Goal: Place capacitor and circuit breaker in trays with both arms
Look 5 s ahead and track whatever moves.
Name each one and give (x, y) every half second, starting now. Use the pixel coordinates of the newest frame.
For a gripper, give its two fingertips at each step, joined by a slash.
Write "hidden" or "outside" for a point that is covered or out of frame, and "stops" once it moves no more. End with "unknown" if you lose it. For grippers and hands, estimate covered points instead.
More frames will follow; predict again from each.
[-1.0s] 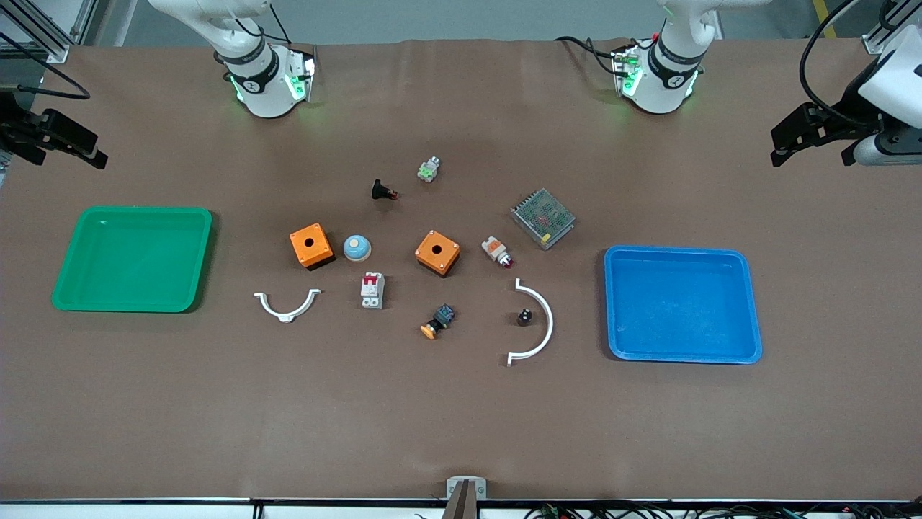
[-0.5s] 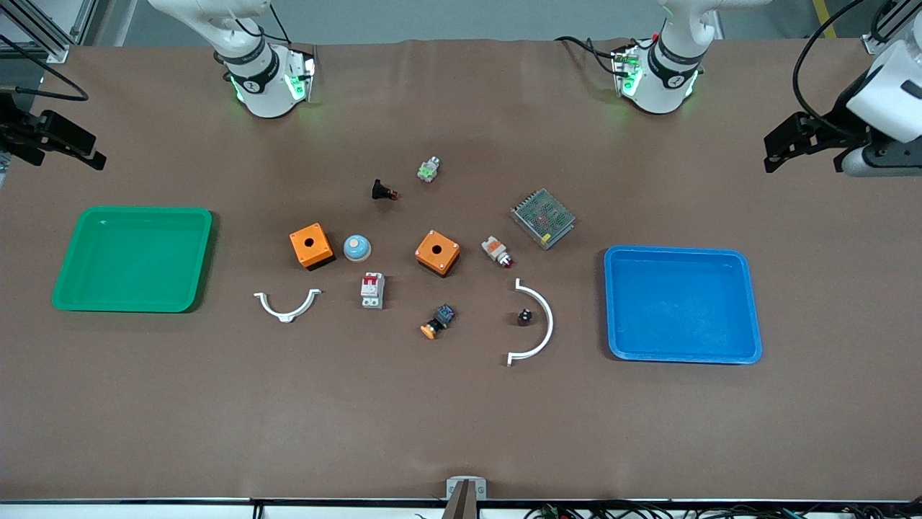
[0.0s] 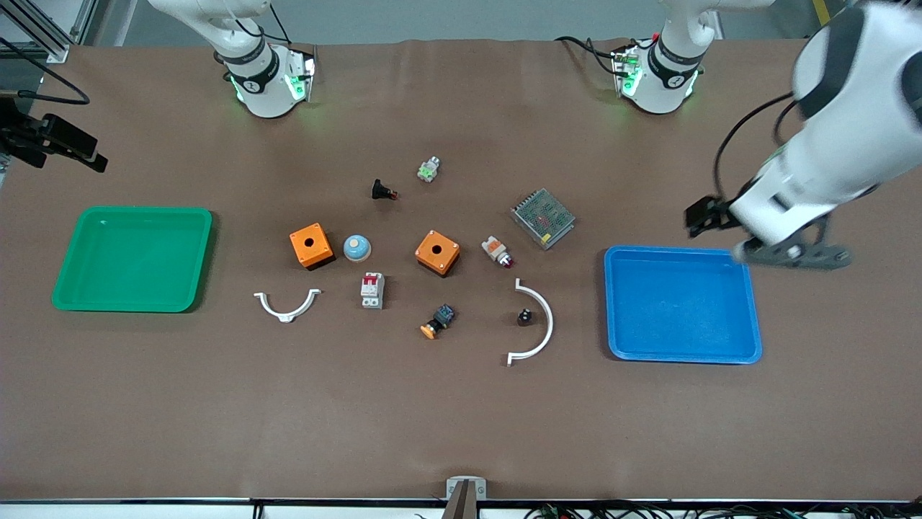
small black capacitor: (524, 316) (524, 316) hidden hidden hidden hidden hidden (680, 301) stops
white and red circuit breaker: (372, 290) (372, 290) (372, 290) (372, 290) (372, 290) (372, 290) (372, 290) (370, 284) (282, 260) (154, 245) (75, 252)
robot's left gripper: (692, 233)/(748, 238) (577, 298)/(622, 296) (523, 315)/(555, 309) (511, 317)/(536, 313) (517, 322)/(530, 320) (577, 340)/(592, 337) (666, 326)/(681, 324) (678, 313)/(692, 311) (672, 301)/(688, 300) (679, 317)/(719, 313) (759, 307)/(811, 298)
robot's right gripper: (48, 163)/(104, 167) (95, 185)/(150, 186) (240, 259)/(287, 262) (305, 278)/(348, 280) (336, 289)/(376, 290) (352, 291)/(390, 291) (361, 289)/(383, 288) (363, 287)/(379, 287) (289, 250)/(308, 251) (100, 239)/(120, 240) (59, 251)/(77, 252)

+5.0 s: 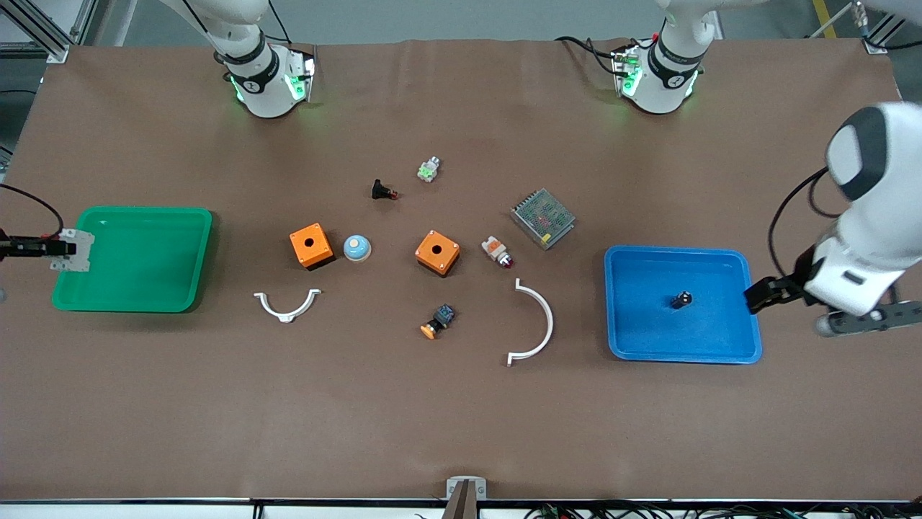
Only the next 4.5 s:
white and red circuit breaker: (73, 251) (98, 268) (113, 274) (121, 273) stops
robot's left gripper: (753, 309)/(805, 301) (789, 257)/(851, 252) (796, 194)/(861, 192) (789, 170)/(854, 168) (774, 164)/(838, 164) stops
robot's right gripper: (56, 249)/(75, 249) (82, 266)/(100, 266) (98, 273)/(114, 272) (109, 270)/(125, 270) (85, 269)/(120, 269) (56, 232)/(102, 231) (96, 191)/(148, 191) (99, 183)/(152, 183) stops

